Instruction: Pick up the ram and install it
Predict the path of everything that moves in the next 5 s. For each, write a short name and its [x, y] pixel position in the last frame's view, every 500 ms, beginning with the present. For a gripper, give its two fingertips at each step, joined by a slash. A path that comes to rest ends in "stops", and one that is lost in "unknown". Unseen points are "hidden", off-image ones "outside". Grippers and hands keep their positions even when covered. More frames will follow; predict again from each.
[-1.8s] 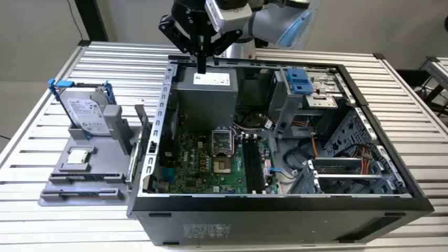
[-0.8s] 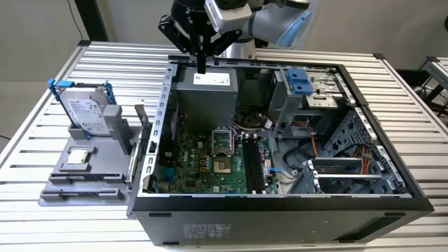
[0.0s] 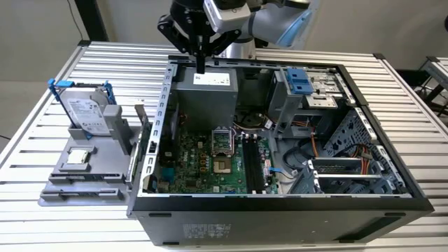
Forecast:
gripper: [202, 71]/[202, 71] [200, 71]/[200, 71] [197, 71]/[197, 71] [193, 71]/[193, 71] [190, 70]/[190, 70] [188, 70]/[188, 70] [187, 70]/[187, 70] [186, 70]/[186, 70] [184, 70]/[184, 70] [182, 70]/[182, 70] [178, 70]/[178, 70]

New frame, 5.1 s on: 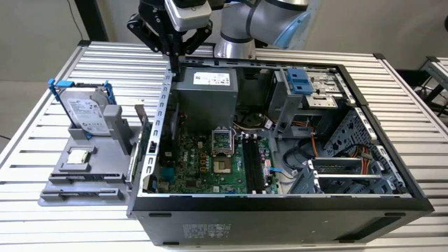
gripper: [177, 70]/[177, 70] [170, 70]/[170, 70] [162, 70]/[162, 70] [158, 69]/[158, 69] [154, 69]/[154, 69] [150, 69]/[150, 69] [146, 69]/[146, 69] [141, 69]/[141, 69] [133, 68]/[133, 68] [124, 68]/[124, 68] [116, 68]/[116, 68]

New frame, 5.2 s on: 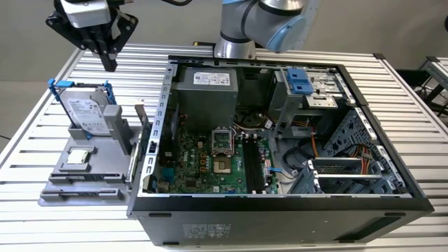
gripper: [113, 68]/[113, 68] [105, 67]/[105, 67] [98, 67]/[98, 67] [90, 67]/[90, 67] [81, 66]/[81, 66] [73, 66]/[73, 66] [69, 66]/[69, 66] [63, 66]/[63, 66] [58, 65]/[58, 65] [54, 65]/[54, 65] [54, 65]/[54, 65]

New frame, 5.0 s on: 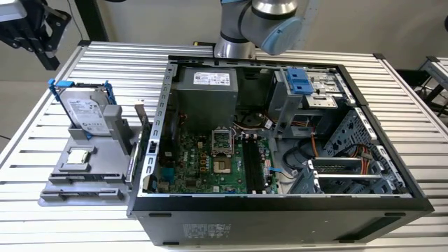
gripper: [54, 65]/[54, 65] [51, 69]/[51, 69] [48, 74]/[48, 74] [45, 78]/[45, 78] [42, 83]/[42, 83] [38, 88]/[38, 88] [34, 93]/[34, 93] [31, 97]/[31, 97] [27, 103]/[27, 103] [22, 110]/[22, 110] [17, 117]/[17, 117]

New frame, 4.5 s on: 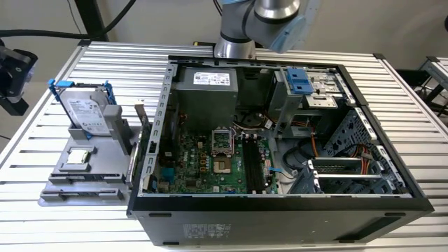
gripper: [22, 110]/[22, 110] [17, 117]/[17, 117] [15, 119]/[15, 119] stops

